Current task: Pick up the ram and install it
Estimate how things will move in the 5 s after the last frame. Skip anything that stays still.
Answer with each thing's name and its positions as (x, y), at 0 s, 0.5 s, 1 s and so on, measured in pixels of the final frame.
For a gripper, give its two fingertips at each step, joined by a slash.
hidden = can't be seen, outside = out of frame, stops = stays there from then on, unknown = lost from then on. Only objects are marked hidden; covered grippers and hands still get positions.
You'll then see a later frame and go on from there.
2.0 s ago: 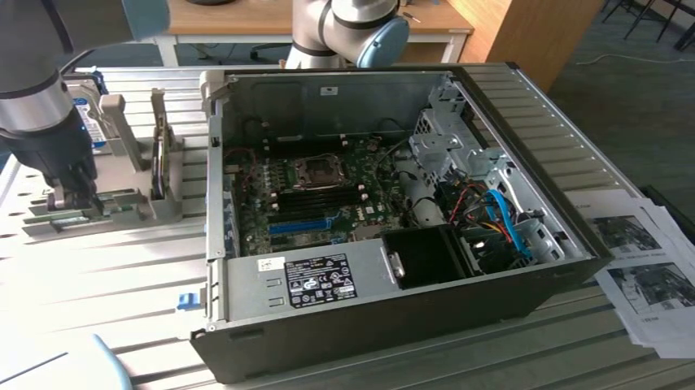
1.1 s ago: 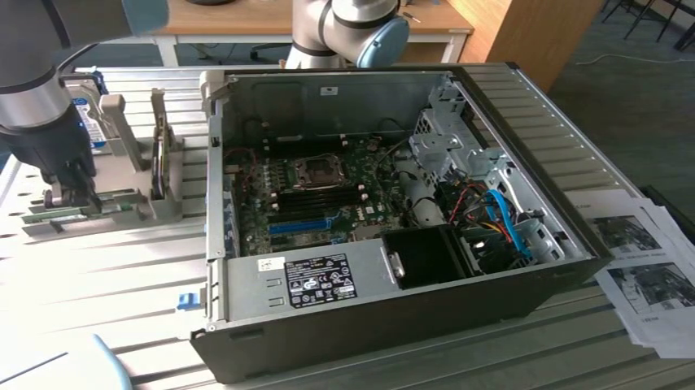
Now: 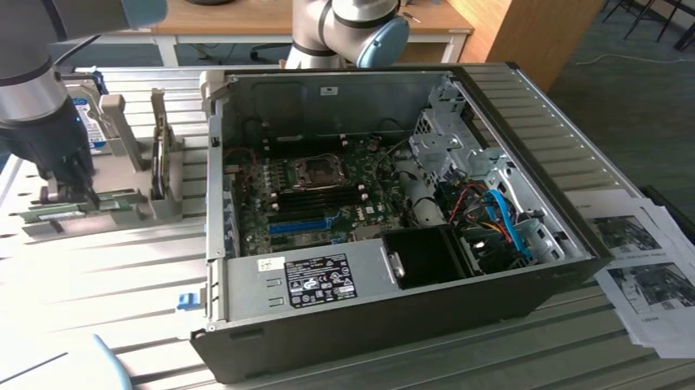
green RAM stick: (75, 210) (74, 209) (73, 207) (72, 206) (70, 204) (69, 203) (67, 202) (66, 200) (64, 199) stops
black robot gripper: (88, 209)/(89, 204) (87, 208)/(88, 202) (86, 206)/(87, 201) (85, 205)/(86, 199) (83, 203)/(85, 198) (83, 202)/(84, 197) (81, 200)/(82, 195) (80, 199)/(81, 193) (78, 197)/(80, 192) stops

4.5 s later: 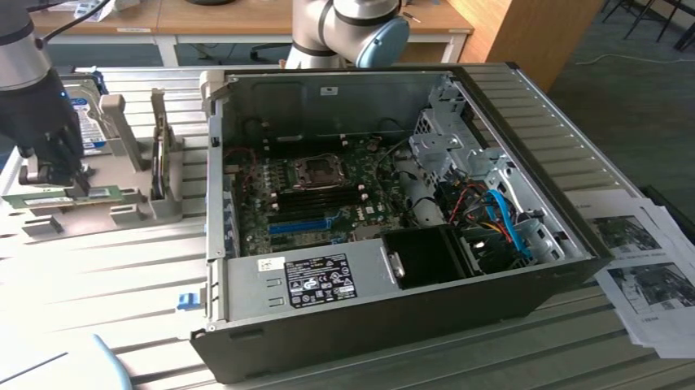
green RAM stick: (63, 197) (62, 196) (60, 195) (59, 193) (57, 191) (54, 187) (51, 182) (48, 177) (45, 171) (42, 166) (39, 159)
black robot gripper: (77, 195)/(78, 190) (76, 194)/(77, 188) (75, 193)/(76, 187) (73, 191)/(74, 186) (72, 189)/(73, 184) (69, 186)/(70, 181) (65, 181)/(67, 175) (62, 175)/(63, 169) (58, 169)/(60, 164) (54, 164)/(57, 158) (49, 157)/(52, 152)

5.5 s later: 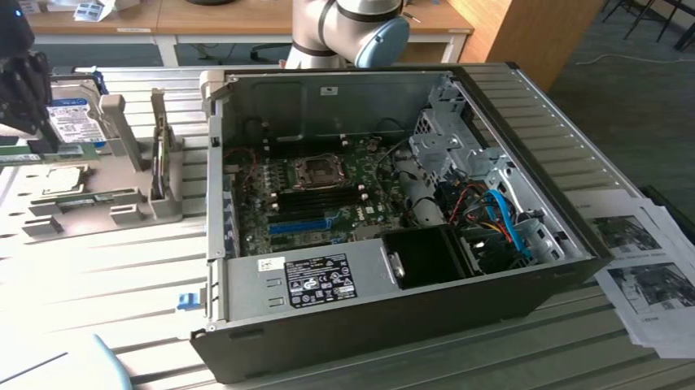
green RAM stick: (35, 153) (30, 147) (26, 141) (22, 135) (18, 130) (16, 125) (15, 125) (15, 123) (13, 120) (10, 117) (9, 114)
black robot gripper: (45, 151)/(47, 145) (40, 144)/(42, 139) (36, 138)/(38, 134) (32, 132)/(34, 128) (26, 127)/(28, 122) (23, 122)/(25, 118) (23, 121)/(25, 117) (23, 119)/(25, 115) (21, 116)/(23, 112) (19, 113)/(21, 109) (17, 111)/(20, 107)

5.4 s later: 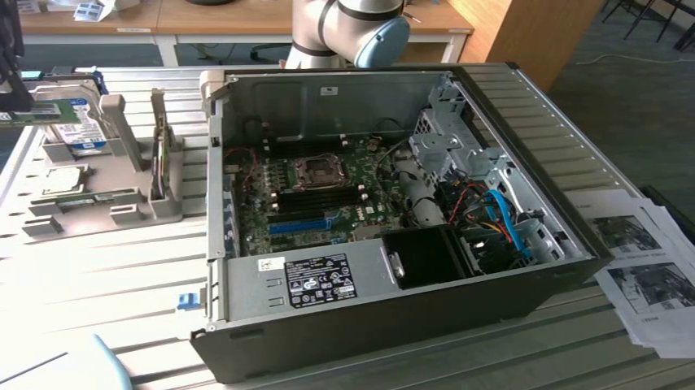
green RAM stick: (9, 113) (6, 109) (5, 108) (6, 107) (8, 107) (14, 107) (20, 107) (28, 106) (37, 106) (46, 106) (56, 106)
black robot gripper: (16, 109)/(18, 105) (13, 106)/(15, 101) (12, 104)/(14, 100) (13, 104)/(15, 100) (17, 104)/(19, 100) (22, 104)/(24, 100) (28, 104)/(30, 100) (38, 104)/(40, 99) (48, 103)/(50, 99) (59, 103)/(61, 99) (71, 103)/(73, 98)

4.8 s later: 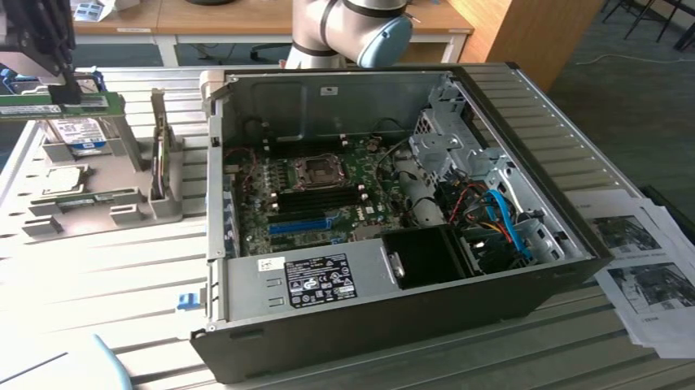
green RAM stick: (52, 106) (62, 106) (72, 105) (85, 105) (110, 104) (131, 103) (144, 103) (156, 102) (167, 102) (178, 101) (188, 101)
black robot gripper: (66, 103)/(68, 99) (78, 103)/(80, 98) (90, 102)/(92, 98) (104, 102)/(106, 97) (128, 101)/(130, 97) (150, 100)/(151, 96) (164, 100)/(165, 95) (175, 99)/(176, 95) (186, 99)/(187, 94) (196, 99)/(197, 94) (206, 98)/(207, 94)

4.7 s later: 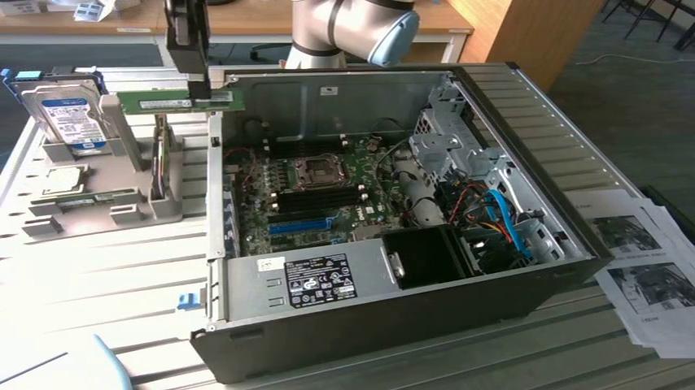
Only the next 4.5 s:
green RAM stick: (181, 101) (192, 101) (203, 101) (213, 100) (224, 100) (235, 100) (245, 99) (256, 98) (267, 98) (276, 97)
black robot gripper: (200, 99)/(201, 94) (210, 98)/(211, 93) (220, 97)/(221, 93) (230, 97)/(231, 93) (242, 97)/(242, 93) (253, 96)/(253, 92) (264, 96)/(264, 92) (274, 96)/(274, 91) (285, 96)/(285, 91) (293, 95)/(293, 91)

